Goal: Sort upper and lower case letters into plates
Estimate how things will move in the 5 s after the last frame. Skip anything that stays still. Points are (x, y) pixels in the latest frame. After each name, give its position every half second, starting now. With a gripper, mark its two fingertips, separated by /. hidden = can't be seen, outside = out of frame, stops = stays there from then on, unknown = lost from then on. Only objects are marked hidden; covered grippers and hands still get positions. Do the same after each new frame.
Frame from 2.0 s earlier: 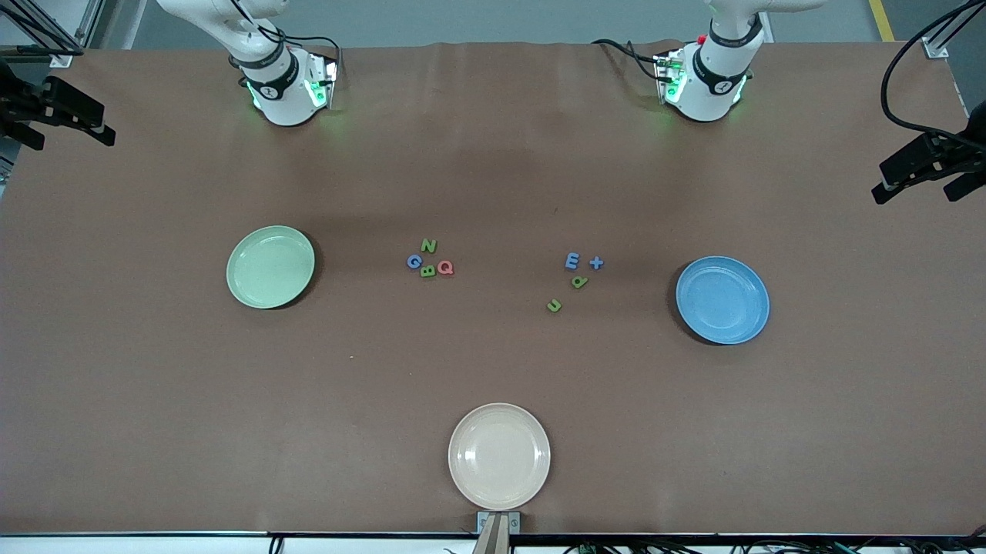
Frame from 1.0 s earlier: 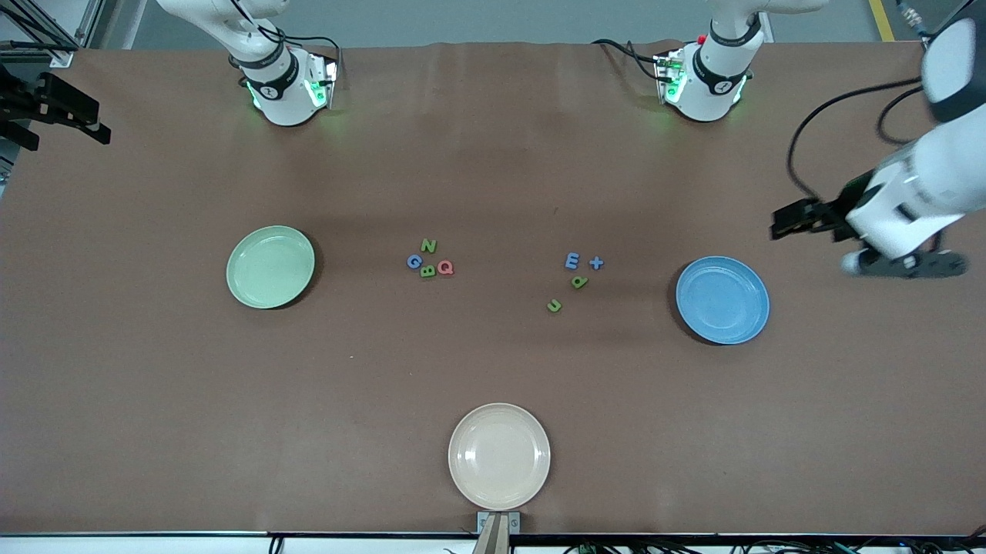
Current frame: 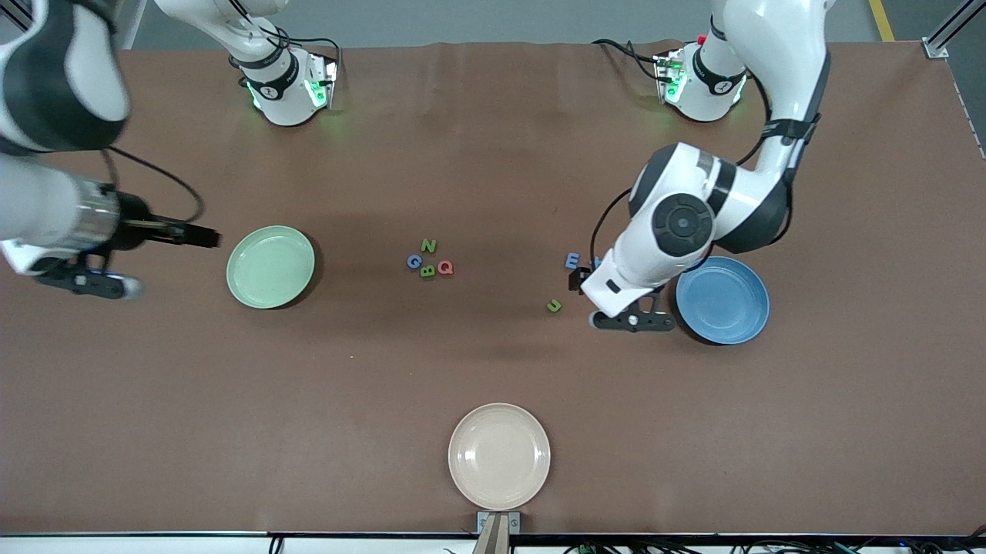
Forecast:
green letter N: (428, 246) (428, 246) (428, 246) (428, 246) (428, 246) (428, 246) hidden (371, 265) (311, 269) (277, 255) (277, 254)
robot's left gripper: (581, 290)/(628, 292) (559, 292)/(600, 304) (555, 291)/(589, 311) (552, 298)/(580, 316) (547, 294)/(574, 312) (548, 297)/(571, 312) (546, 302)/(566, 315) (549, 305)/(564, 315) (552, 309)/(562, 315) (557, 301)/(568, 305) (636, 281)/(650, 283)
robot's right gripper: (170, 230)/(220, 240) (315, 241)/(359, 255) (383, 225)/(420, 239) (414, 231)/(447, 244) (419, 236)/(446, 245) (423, 239)/(443, 245) (425, 243)/(437, 246) (389, 255)/(401, 259) (308, 260)/(322, 261) (273, 249)/(286, 250) (267, 245)/(285, 247)

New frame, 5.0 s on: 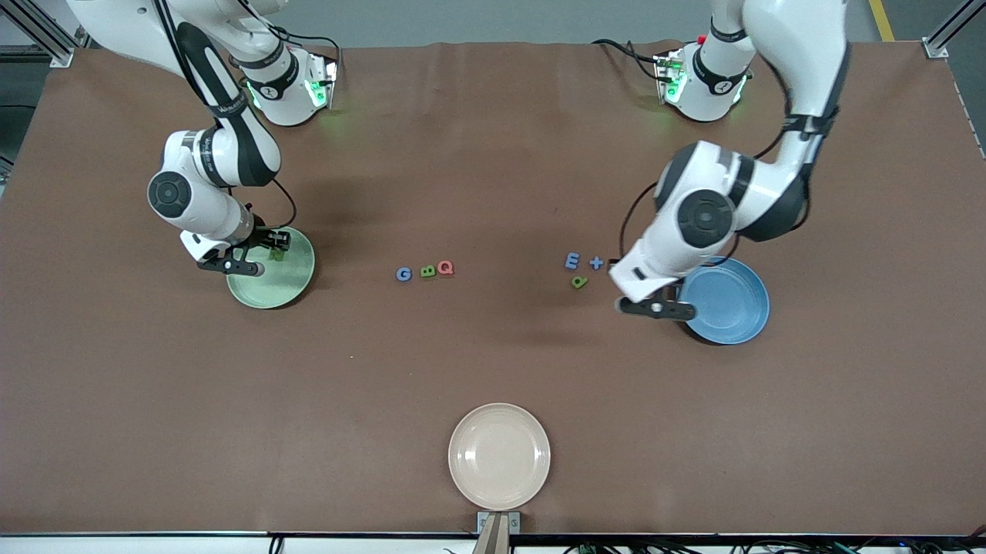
blue letter G: (404, 274) (404, 274) (404, 274) (404, 274) (404, 274) (405, 275) (404, 276) (397, 280) (382, 286) (316, 279) (266, 267)
robot's left gripper: (627, 282)/(640, 284) (693, 290)/(706, 291) (708, 285)/(720, 285) (718, 280)/(730, 280) (713, 285)/(724, 285) (718, 297)/(748, 306) (650, 302)/(693, 303) (604, 287)/(643, 280) (579, 265)/(617, 262) (586, 259)/(618, 258) (586, 260)/(615, 259)
robot's right gripper: (269, 245)/(285, 247) (265, 249)/(303, 253) (323, 253)/(359, 262) (376, 262)/(402, 270) (389, 269)/(414, 278) (397, 268)/(419, 275) (401, 270)/(414, 274) (399, 272)/(412, 276) (383, 279)/(396, 283) (311, 273)/(325, 275) (258, 261)/(271, 261)

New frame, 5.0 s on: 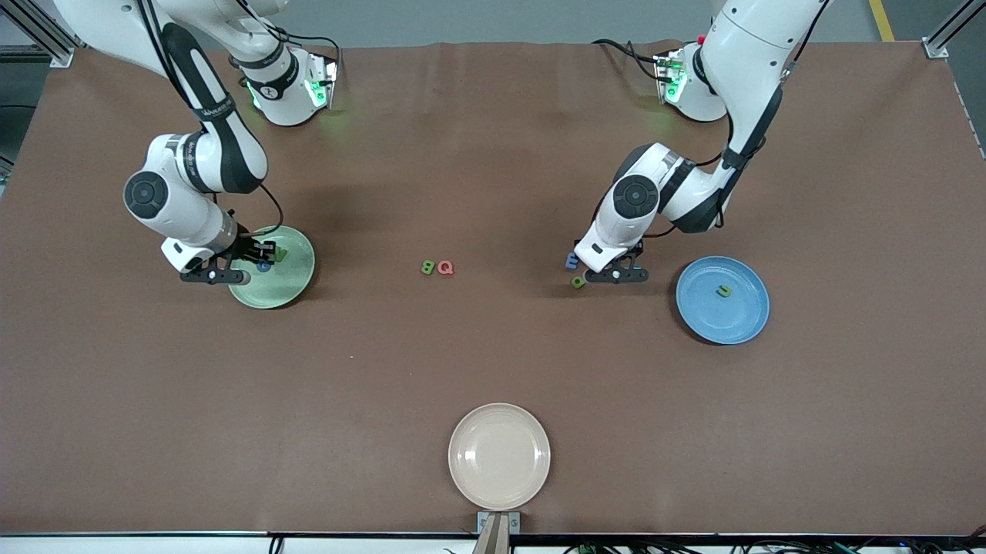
green letter B: (428, 268) (428, 268) (428, 268) (428, 268) (428, 268) hidden hidden hidden (425, 269) (396, 273) (326, 272)
robot's left gripper: (586, 260)/(615, 260) (585, 263)/(609, 263) (589, 265)/(603, 265) (595, 265)/(609, 265) (658, 275)/(673, 277) (719, 287)/(734, 289) (730, 301)/(744, 304) (727, 304)/(747, 309) (710, 307)/(751, 314) (634, 302)/(673, 291) (583, 295)/(613, 270)
robot's right gripper: (257, 261)/(270, 261) (245, 264)/(258, 264) (240, 258)/(276, 259) (316, 253)/(354, 263) (387, 260)/(423, 274) (404, 263)/(438, 277) (402, 263)/(436, 277) (406, 263)/(436, 275) (420, 264)/(435, 269) (405, 267)/(416, 271) (312, 272)/(324, 275)

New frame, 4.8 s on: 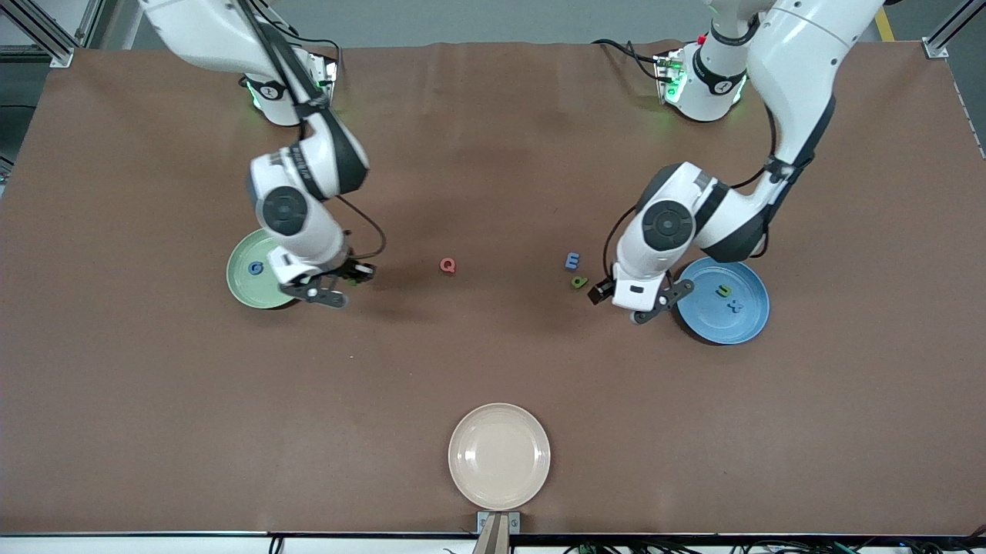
green letter B: (348, 277) (291, 263) stops
robot's left gripper: (601, 297)/(635, 275) (566, 295)/(594, 268) (564, 293)/(591, 267) (564, 292)/(591, 268) (566, 291)/(585, 274) (569, 291)/(583, 277) (571, 290)/(581, 280) (598, 302)/(609, 292) (672, 300)/(684, 291) (712, 291)/(725, 284) (702, 287)/(715, 280)
robot's right gripper: (349, 276)/(360, 279) (287, 264)/(299, 266) (283, 261)/(294, 263) (277, 258)/(305, 262) (297, 252)/(336, 262) (396, 243)/(431, 257) (421, 244)/(453, 257) (435, 248)/(467, 258) (436, 257)/(467, 264) (440, 261)/(464, 266) (443, 265)/(458, 268)

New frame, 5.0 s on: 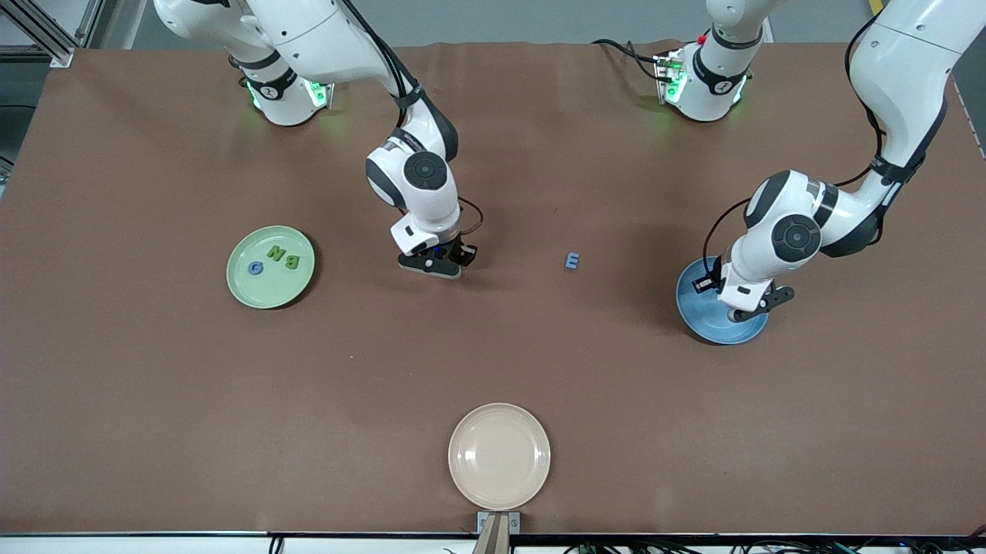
robot's left gripper: (702, 287)/(715, 280) (704, 293)/(727, 281) (675, 304)/(712, 290) (595, 274)/(637, 271) (562, 254)/(601, 260) (558, 258)/(590, 265) (557, 260)/(582, 265) (563, 263)/(577, 265) (568, 264)/(579, 265) (613, 289)/(625, 290) (695, 310)/(707, 312)
robot's right gripper: (443, 265)/(457, 268) (397, 281)/(412, 284) (284, 283)/(300, 283) (255, 273)/(270, 273) (262, 271)/(277, 271) (245, 277)/(282, 277) (194, 271)/(241, 271) (82, 253)/(140, 253) (56, 253)/(118, 254) (70, 240)/(130, 240) (71, 227)/(130, 226)

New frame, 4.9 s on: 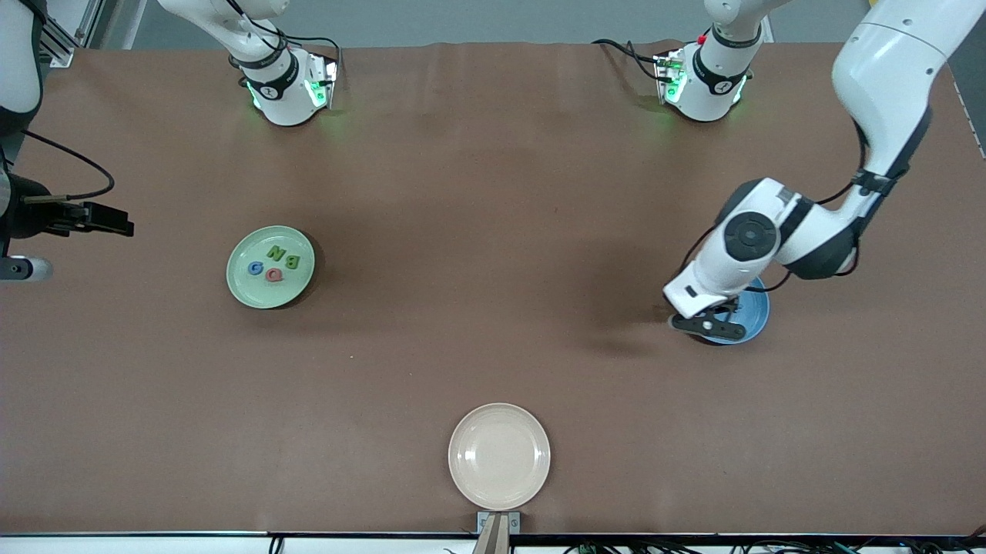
robot's left gripper: (681, 309)/(694, 311) (706, 309)/(719, 311) (707, 308)/(719, 311) (705, 309)/(731, 315) (722, 306)/(766, 312) (733, 306)/(778, 311) (746, 301)/(791, 307) (790, 264)/(839, 270) (828, 245)/(882, 248) (837, 245)/(892, 247) (889, 243)/(955, 244)
robot's right gripper: (71, 231)/(130, 230) (59, 209)/(121, 209) (36, 160)/(101, 160) (34, 150)/(99, 149) (18, 141)/(86, 140) (23, 144)/(88, 141) (19, 128)/(86, 125) stops

